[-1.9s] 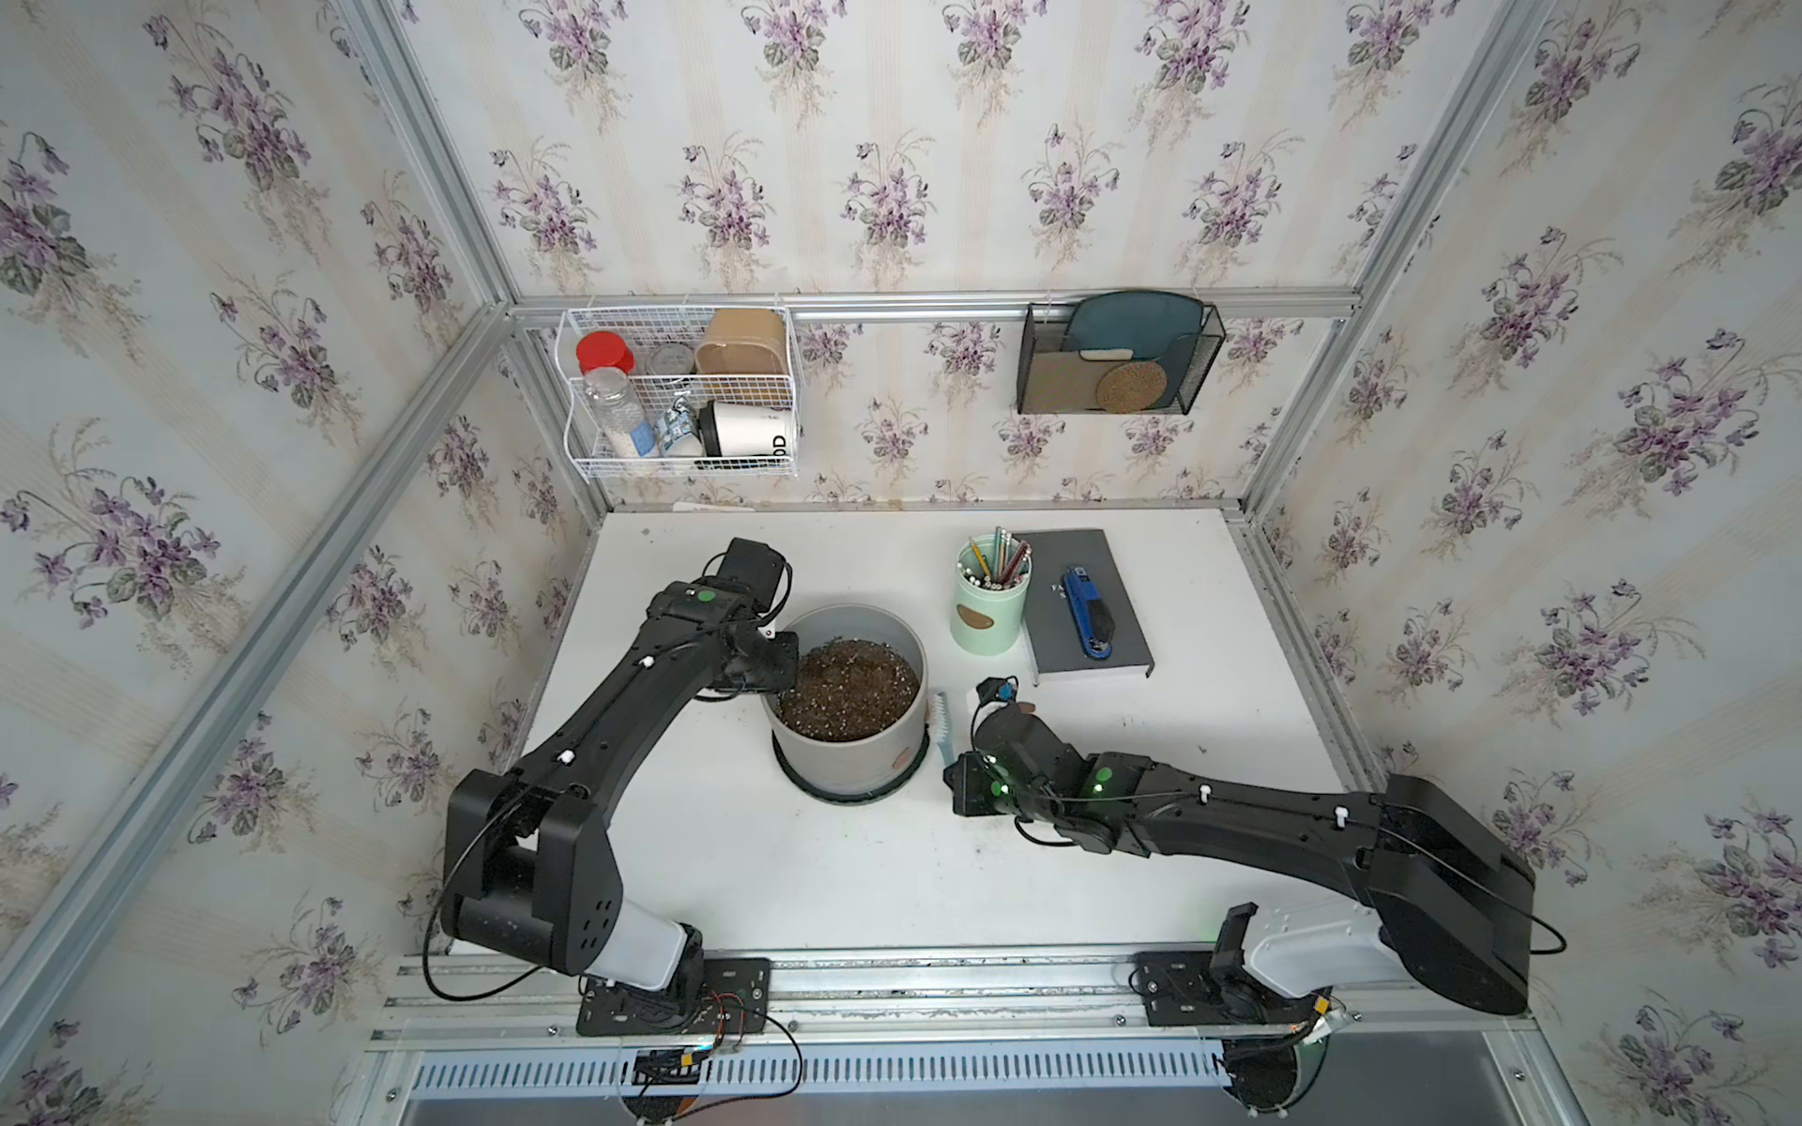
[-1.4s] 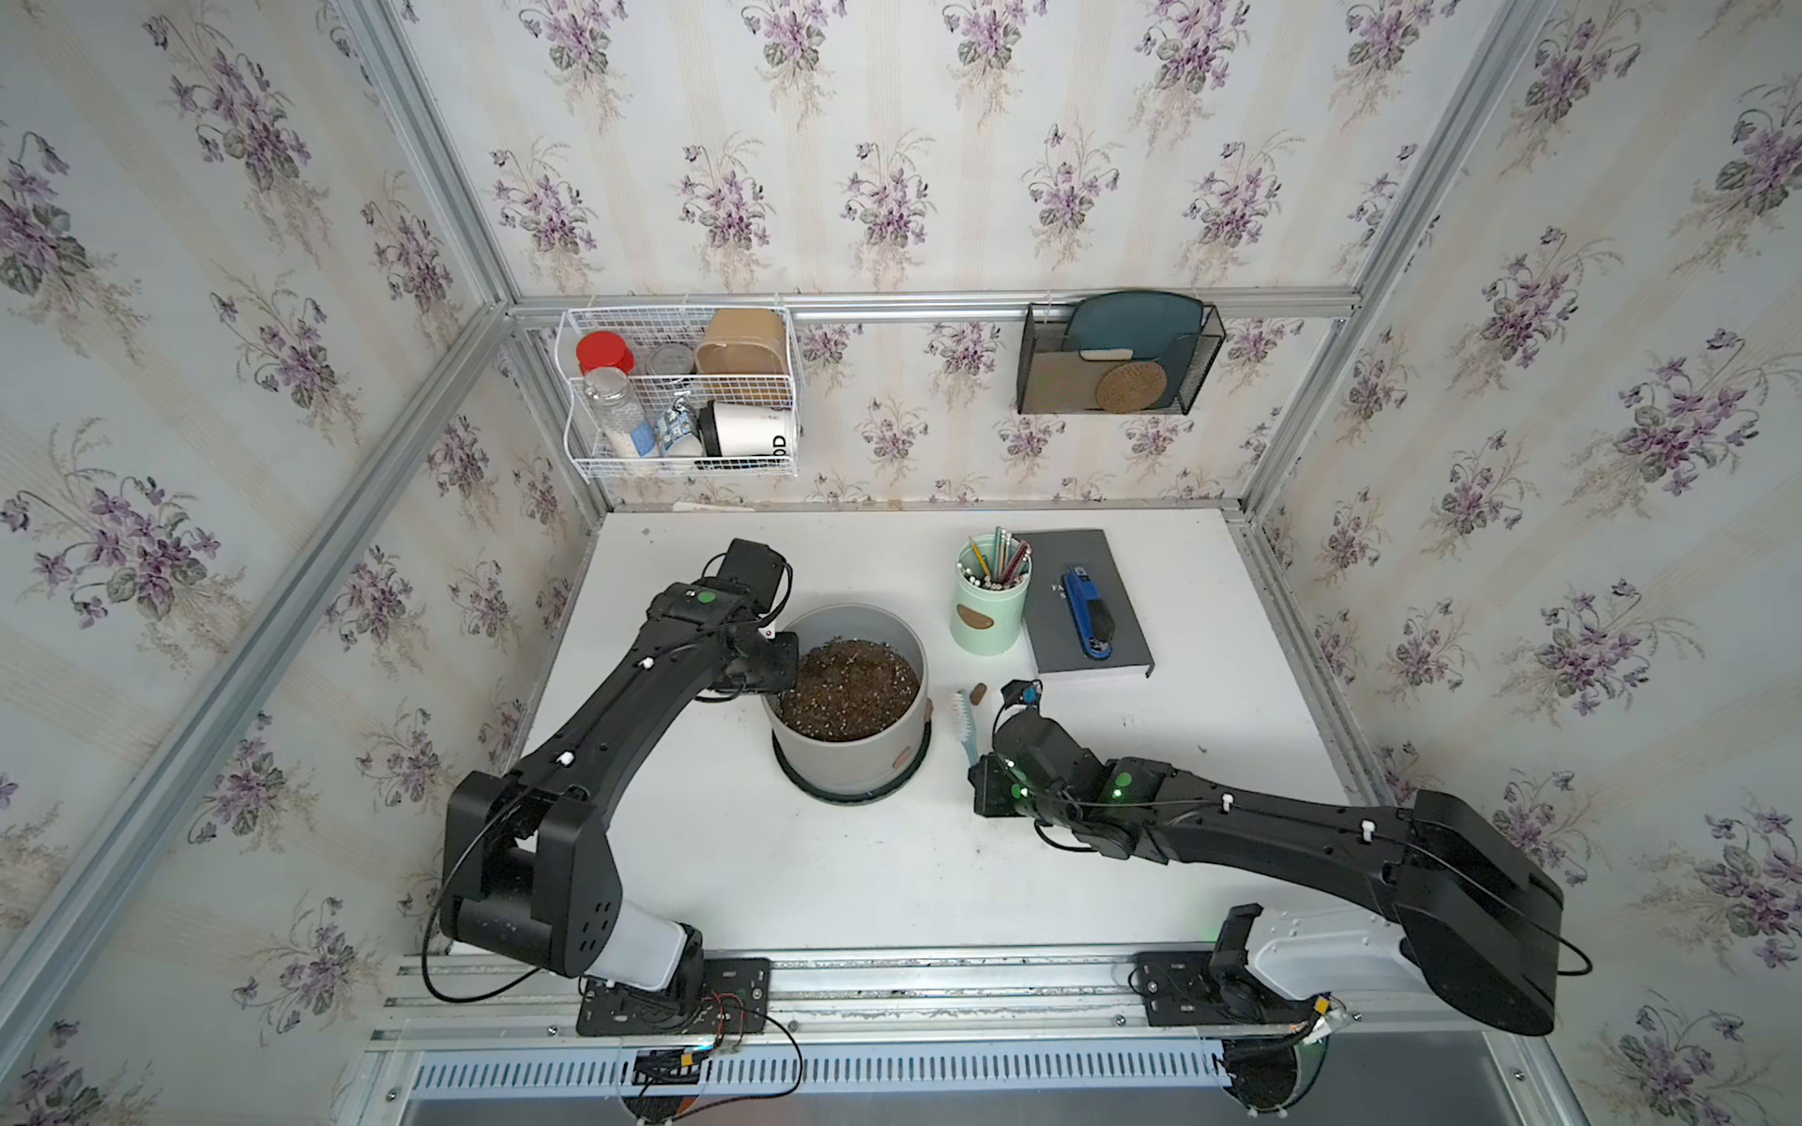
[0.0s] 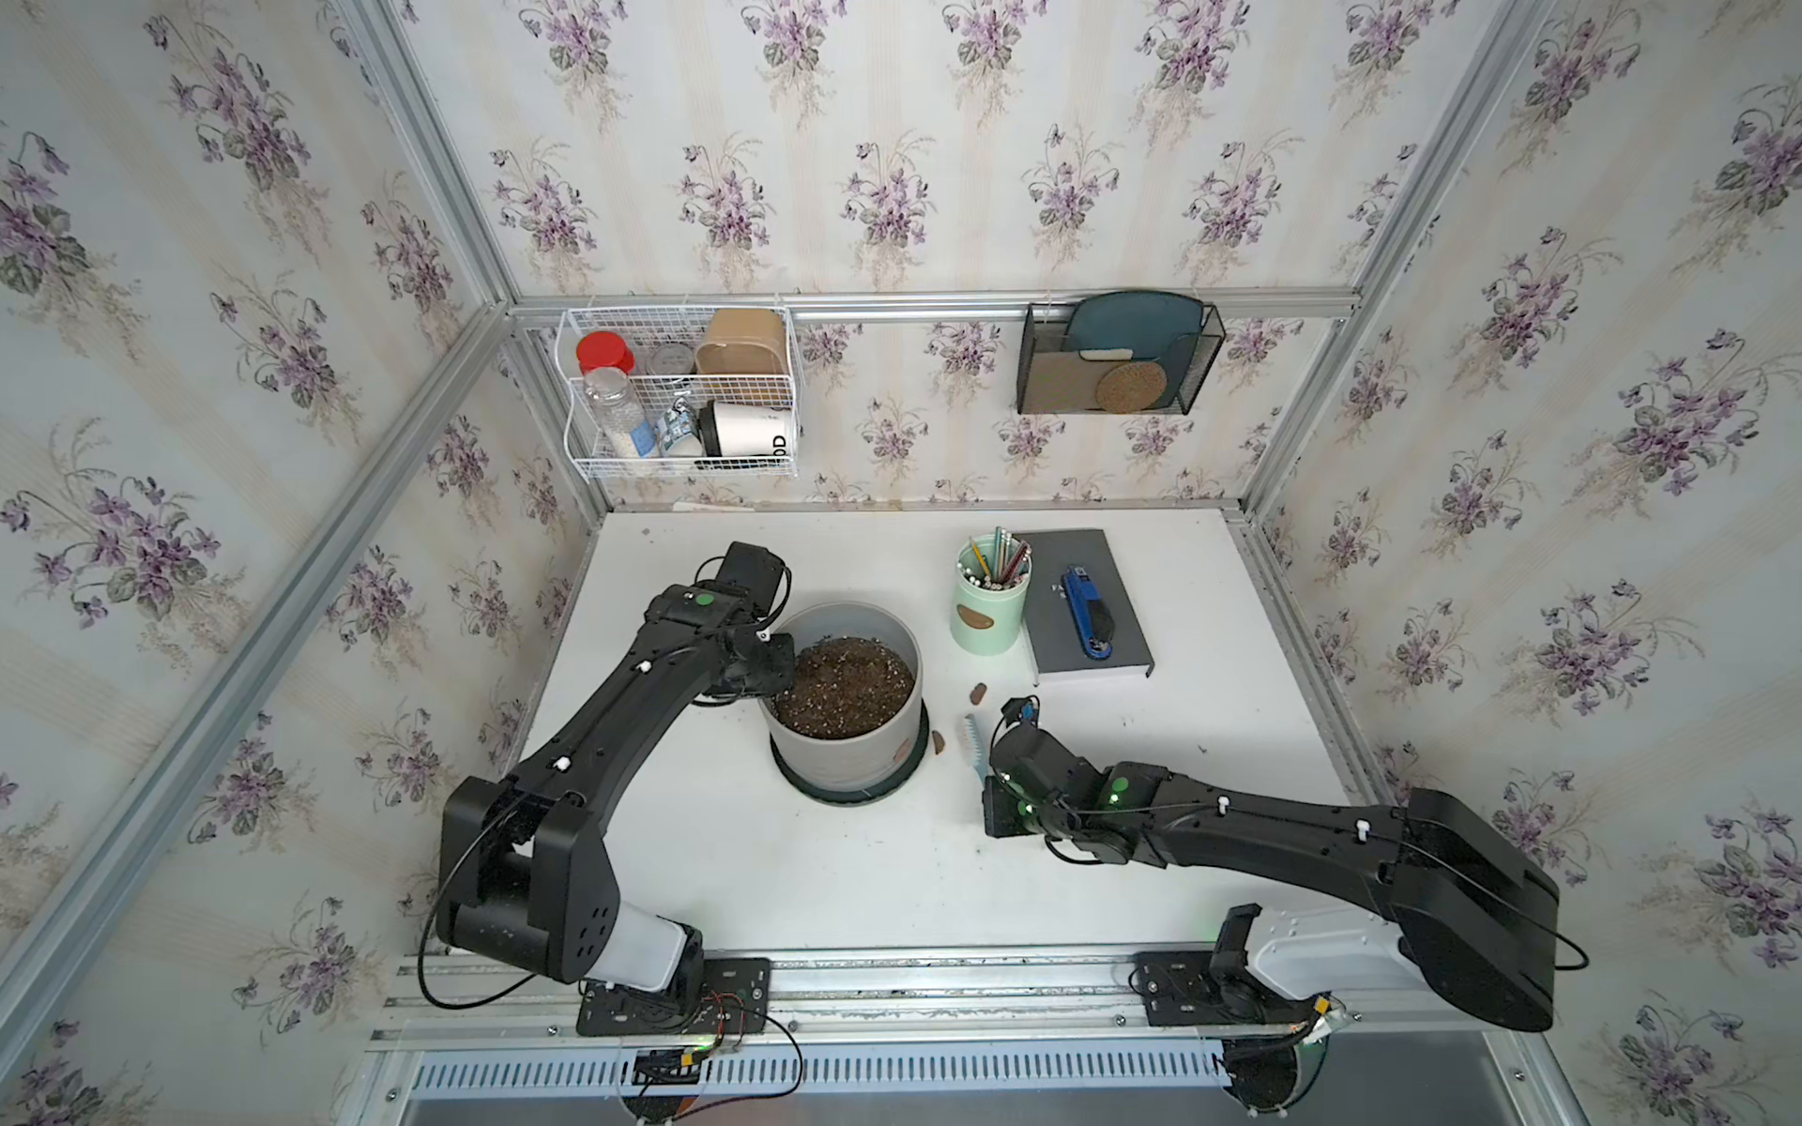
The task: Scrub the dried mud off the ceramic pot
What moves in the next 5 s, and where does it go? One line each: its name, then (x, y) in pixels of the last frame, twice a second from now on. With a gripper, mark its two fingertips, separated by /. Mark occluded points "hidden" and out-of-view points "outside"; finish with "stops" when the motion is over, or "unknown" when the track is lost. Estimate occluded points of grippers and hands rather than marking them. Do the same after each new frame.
light blue scrub brush: (980, 766) (1008, 723) (1019, 740) (997, 739) (955, 735) (926, 732) (924, 718) (927, 719) (930, 720) stops
robot's right gripper: (985, 797)/(989, 796) (1008, 760)/(1011, 760) (1021, 778)/(1024, 778) (1003, 777)/(1006, 777) (953, 764)/(956, 764) (928, 756)/(932, 756) (922, 743)/(925, 743) (948, 731)/(952, 731) (936, 747)/(939, 747) (930, 746)/(933, 746) (955, 745)/(958, 745)

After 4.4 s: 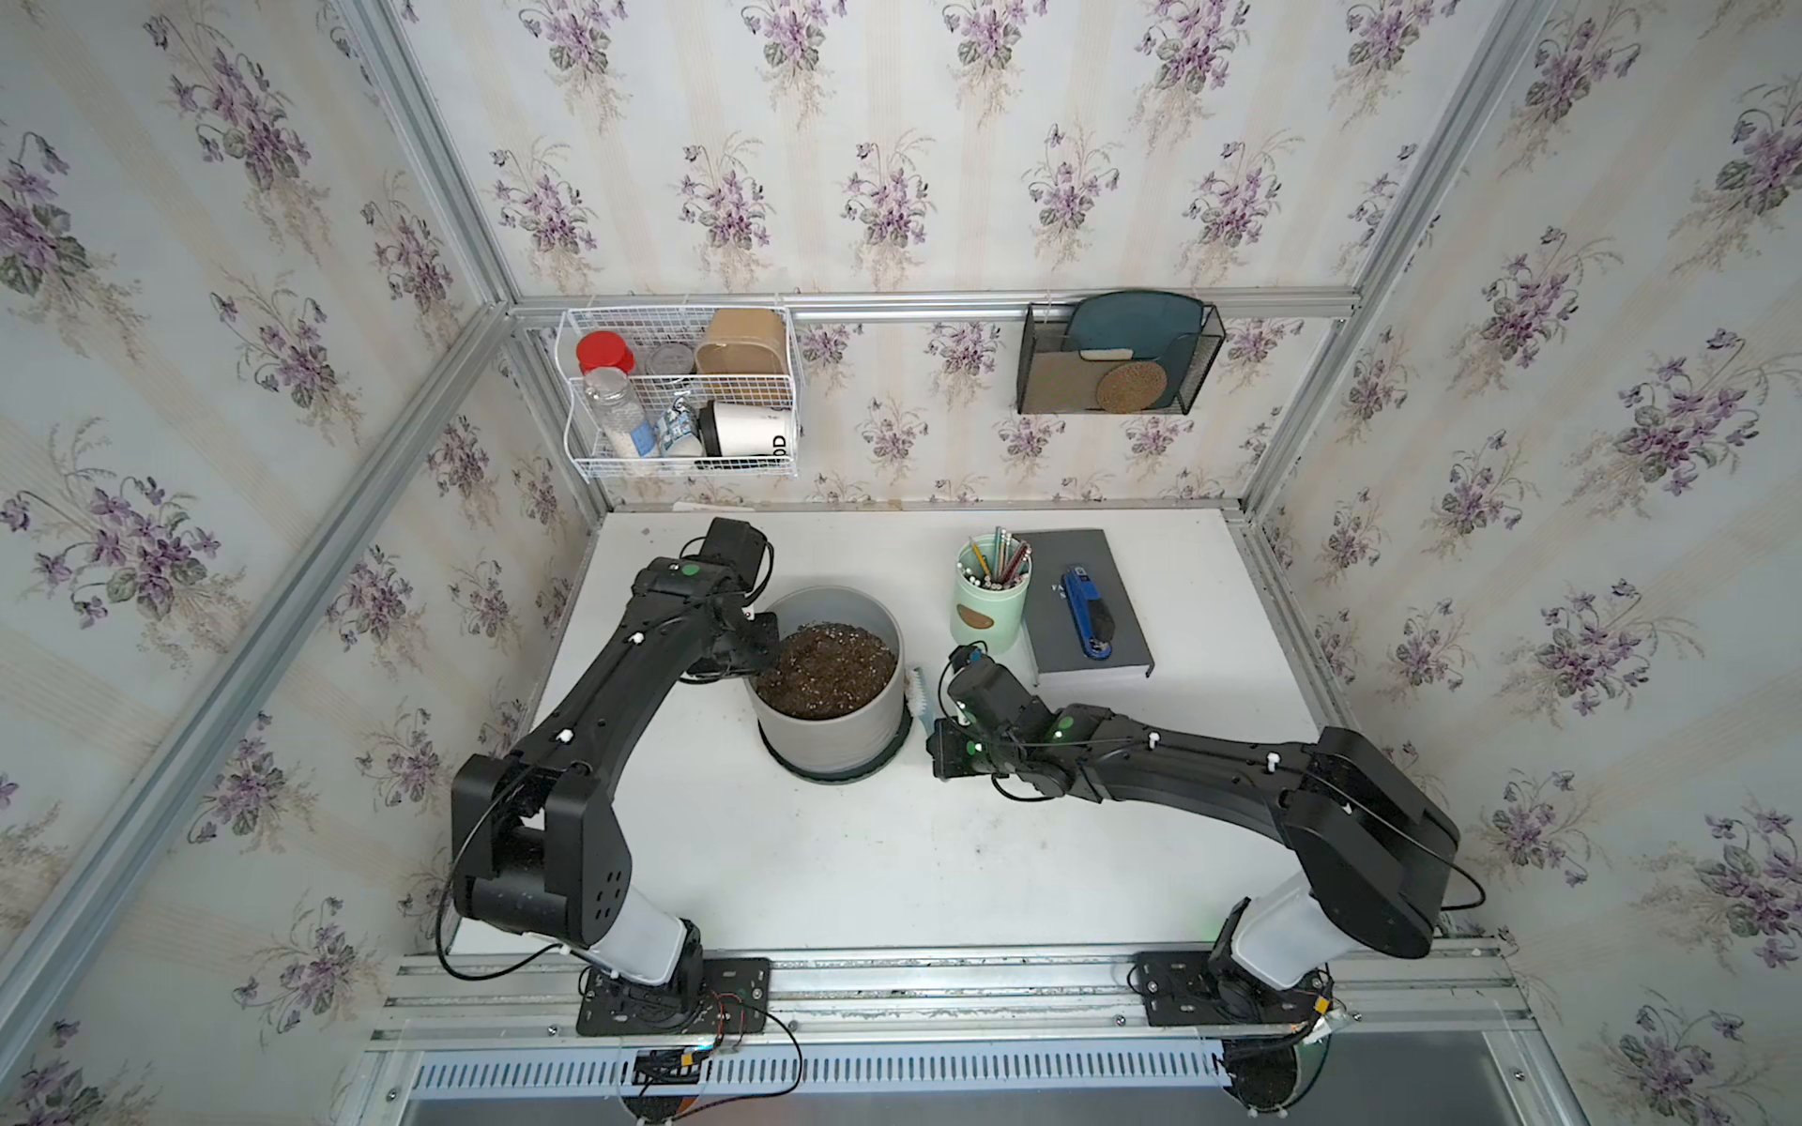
light blue scrub brush: (932, 721) (943, 721) (932, 723) (932, 709) (957, 704) (926, 709) (942, 704) (974, 709) (974, 730) stops
robot's left gripper: (746, 666)/(752, 666) (746, 667)/(752, 666) (746, 666)/(751, 666) (746, 667)/(751, 666) (746, 667)/(751, 667) (746, 667)/(752, 667) (746, 668)/(752, 667) (744, 669)/(750, 668) (745, 629)/(770, 626) (758, 642)/(758, 642) (742, 667)/(760, 663)
robot's right gripper: (928, 747)/(931, 746) (948, 744)/(952, 744) (937, 746)/(940, 746) (932, 735)/(935, 735) (957, 732)/(960, 731) (929, 735)/(932, 735) (944, 728)/(948, 728) (976, 733)/(979, 732) (974, 760)/(978, 760) stops

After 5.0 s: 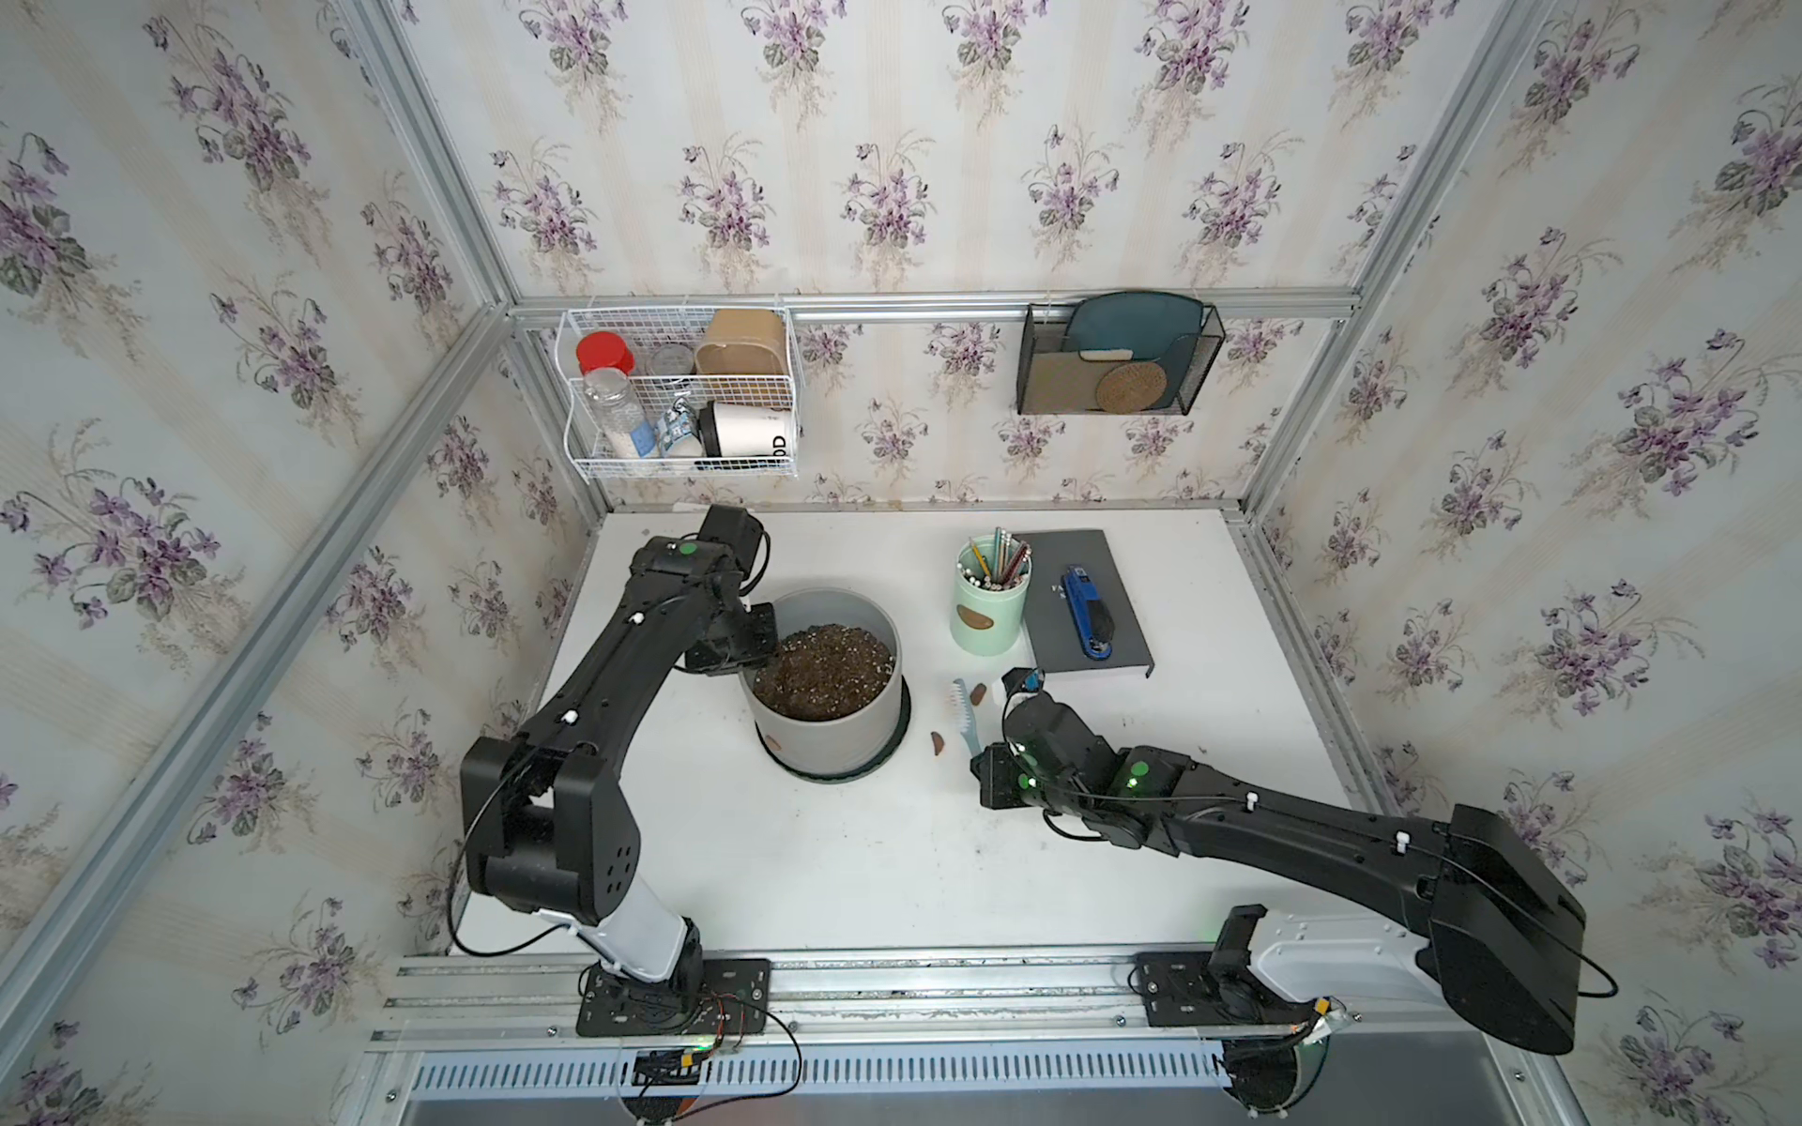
grey ceramic pot with soil: (825, 681) (825, 676) (831, 658) (832, 663) (825, 640) (809, 653) stops
dark round saucer: (833, 715) (836, 712) (840, 694) (840, 697) (829, 676) (825, 685) stops
light blue scrub brush: (971, 735) (969, 743) (961, 747) (955, 751) (955, 749) (942, 738) (939, 728) (928, 726) (917, 726) (926, 712) (945, 706)
brown dried mud piece: (774, 740) (774, 738) (822, 734) (838, 737) (861, 707) (875, 702) (886, 695) (893, 689) (898, 682) (900, 675) (918, 670)
robot's left gripper: (742, 667)/(760, 663) (755, 625)/(778, 624) (746, 648)/(751, 648) (749, 624)/(775, 620) (763, 615)/(776, 614) (737, 666)/(753, 662) (737, 636)/(759, 631) (741, 647)/(746, 645) stops
robot's right gripper: (973, 765)/(976, 765) (967, 776)/(971, 776) (961, 779)/(964, 778) (953, 786)/(956, 786) (955, 787)/(958, 787) (936, 771)/(939, 771) (930, 761)/(933, 761) (927, 746)/(930, 746) (918, 756)/(921, 756) (912, 741)/(915, 741) (940, 731)/(943, 731)

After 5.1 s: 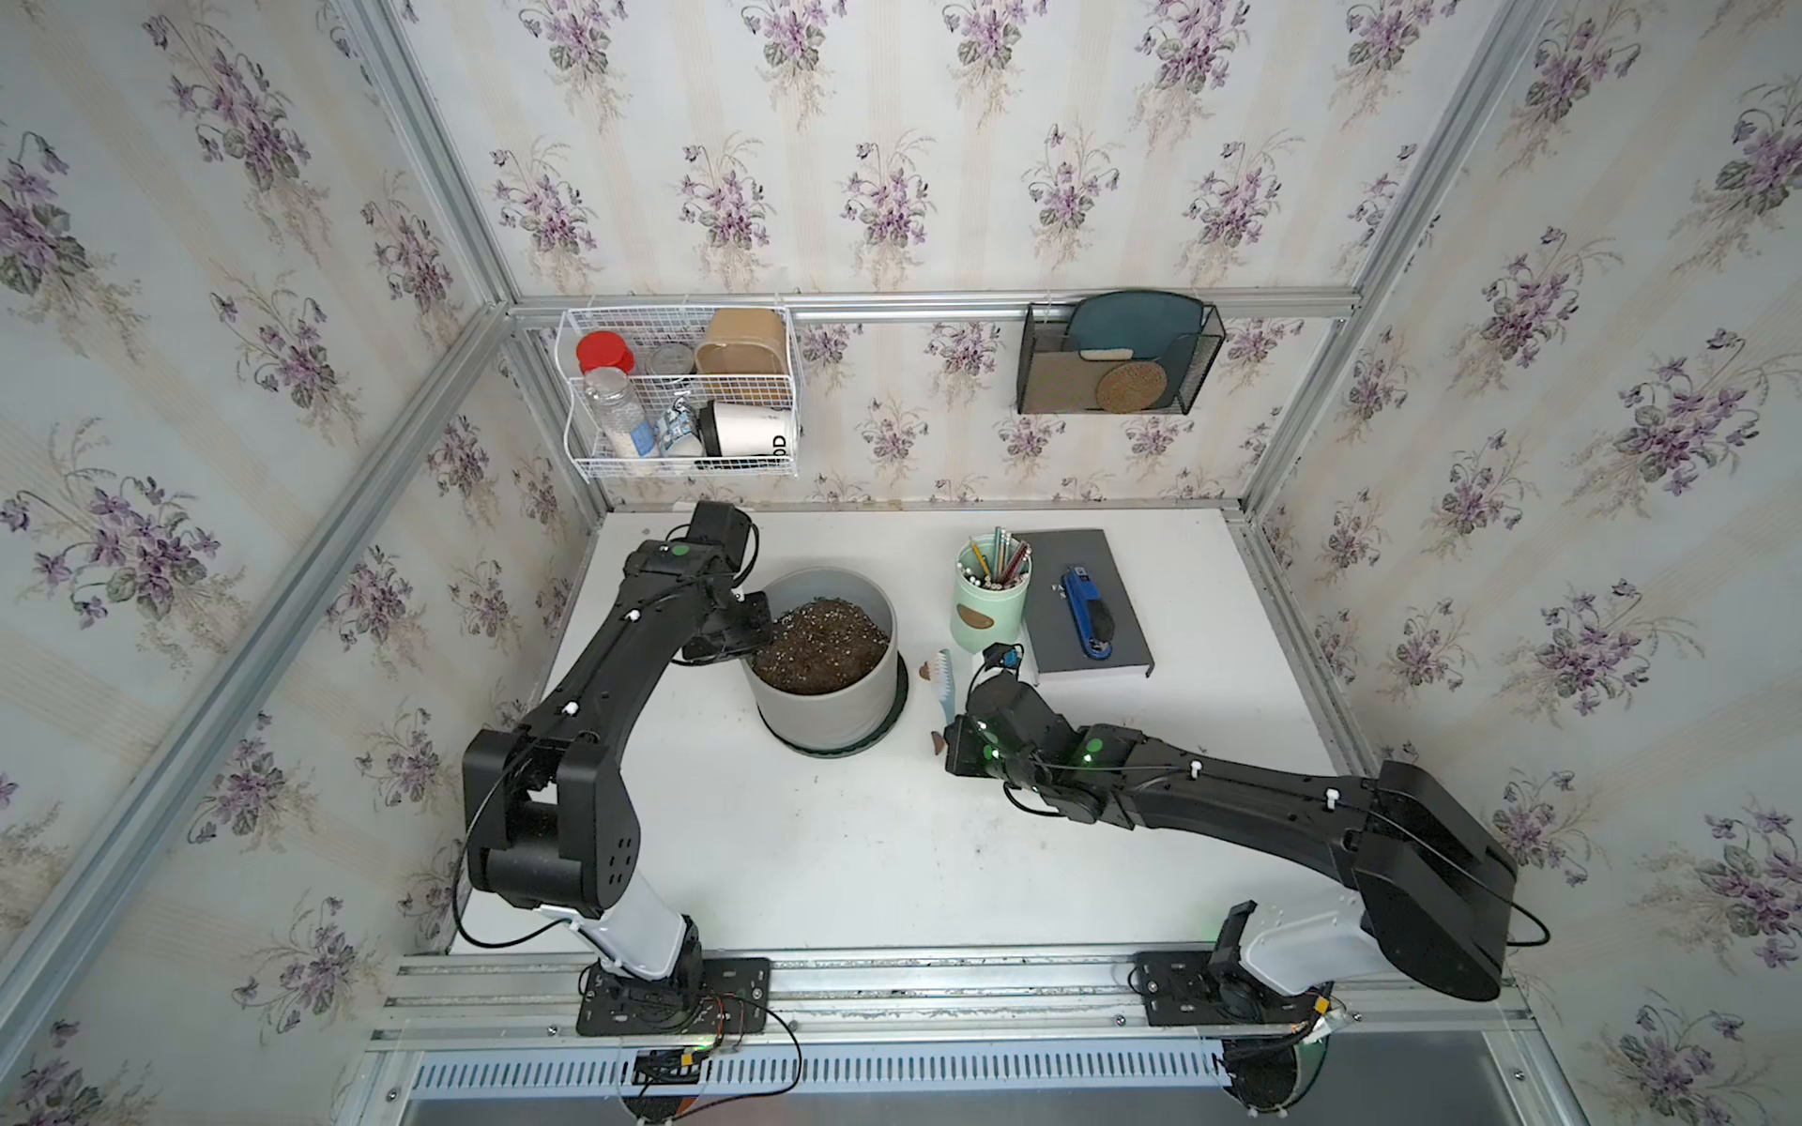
light blue scrub brush: (952, 707) (983, 715) (1090, 752) (1094, 763) stops
brown dried mud piece: (926, 670) (974, 743) stops
robot's left gripper: (746, 653)/(751, 651) (745, 652)/(751, 651) (751, 654)/(773, 651) (734, 654)/(754, 651) (765, 689)/(784, 685) (763, 676)/(783, 672) (756, 675)/(778, 670) (670, 625)/(724, 620) (632, 666)/(685, 656) (633, 664)/(687, 650) (675, 663)/(733, 658)
robot's right gripper: (948, 733)/(951, 733) (981, 745)/(984, 746) (1083, 779)/(1087, 780) (1079, 804)/(1082, 804) (1071, 789)/(1074, 789) (1087, 794)/(1103, 797) (1070, 762)/(1105, 767) (1086, 670)/(1161, 684) (1212, 695)/(1284, 733) (1204, 642)/(1278, 672) (1173, 638)/(1244, 655)

